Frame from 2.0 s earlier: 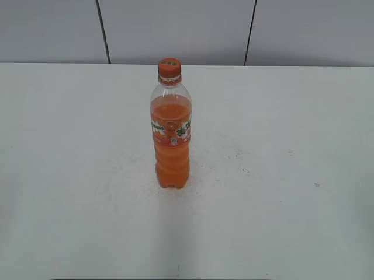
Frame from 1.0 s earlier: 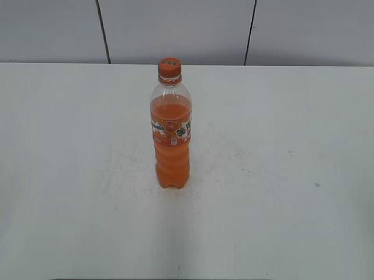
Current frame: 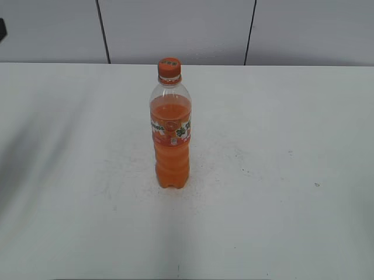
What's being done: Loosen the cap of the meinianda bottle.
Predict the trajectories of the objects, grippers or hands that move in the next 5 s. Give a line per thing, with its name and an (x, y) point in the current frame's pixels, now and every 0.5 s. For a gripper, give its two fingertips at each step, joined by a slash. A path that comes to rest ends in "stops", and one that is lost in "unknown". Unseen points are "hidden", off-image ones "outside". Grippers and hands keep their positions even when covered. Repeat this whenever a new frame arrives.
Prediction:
robot's left gripper: outside (61, 77)/(91, 89) (120, 117)/(138, 141) (130, 132)/(138, 160) (143, 130)/(150, 158) (178, 131)/(183, 157) (192, 138)/(196, 159) (192, 139)/(195, 156) stops

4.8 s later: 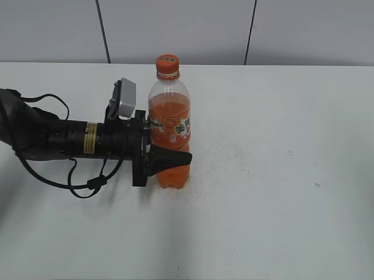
robot's right gripper: outside outside outside (366, 61)/outside (249, 31)/(280, 40) (184, 42)/(216, 51) (164, 51)/(197, 59) (154, 64)/(187, 70) (155, 69)/(186, 72) (159, 70)/(182, 71) (159, 73)/(177, 70)

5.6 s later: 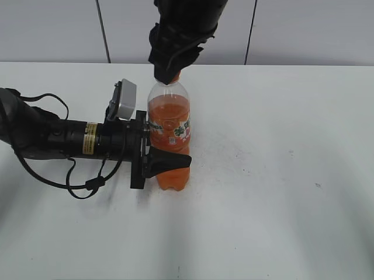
orange bottle cap: (168, 66) (186, 64) (232, 61) (279, 58) (318, 112) (332, 169) (329, 179) (322, 184) stops
robot's left gripper: (192, 142)/(194, 158) (192, 142)/(195, 159) (192, 142)/(195, 159) (192, 142)/(194, 159) (192, 142)/(194, 159) (192, 142)/(195, 159) (192, 142)/(195, 159) (192, 142)/(195, 159) (192, 139)/(195, 163) (192, 131)/(195, 158) (192, 82)/(196, 113)
robot's right gripper: (163, 80)/(171, 67) (163, 66)/(170, 53) (193, 39)/(205, 28) (254, 29)/(270, 24) (311, 122)/(326, 122) (320, 171)/(335, 172) (316, 184)/(330, 185) (308, 183)/(338, 185) (306, 151)/(337, 154) (307, 144)/(338, 147) (307, 139)/(339, 142)

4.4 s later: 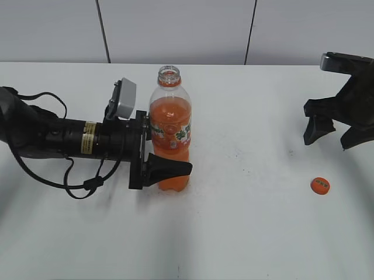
robot's left gripper: (192, 138)/(195, 164) (193, 95)/(196, 124) (187, 25)/(193, 62) outside (3, 50)/(43, 57) outside outside stops
robot's right gripper: (307, 144)/(338, 147) (307, 143)/(339, 146) (310, 141)/(343, 145) (327, 80)/(361, 85) (346, 75)/outside (372, 86)/outside outside outside stops

